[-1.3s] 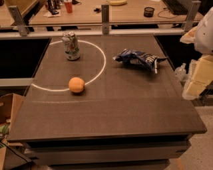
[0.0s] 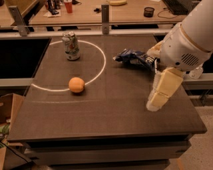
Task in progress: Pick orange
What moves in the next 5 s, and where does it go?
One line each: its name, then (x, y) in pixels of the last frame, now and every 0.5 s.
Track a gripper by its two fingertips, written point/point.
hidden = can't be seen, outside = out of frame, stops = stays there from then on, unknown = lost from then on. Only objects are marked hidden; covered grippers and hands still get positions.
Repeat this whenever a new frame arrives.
robot gripper: (150, 108)/(147, 53) (139, 107)/(142, 54) (128, 105)/(137, 55) (120, 105)/(133, 57) (112, 105)/(130, 59) (103, 104)/(125, 60) (92, 102)/(119, 60) (82, 100)/(113, 61) (73, 99)/(105, 62) (67, 102)/(96, 64) (63, 104)/(90, 65)

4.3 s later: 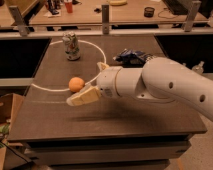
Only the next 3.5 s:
orange: (77, 85) (77, 85) (77, 85) (77, 85) (77, 85) (75, 81) (74, 78) (74, 75)
robot gripper: (68, 101)/(98, 63) (64, 103)/(92, 65) (62, 104)/(88, 66) (61, 102)/(83, 69) (62, 92)/(75, 74) (62, 86)/(73, 70) (62, 80)/(71, 67) (62, 76)/(70, 65)

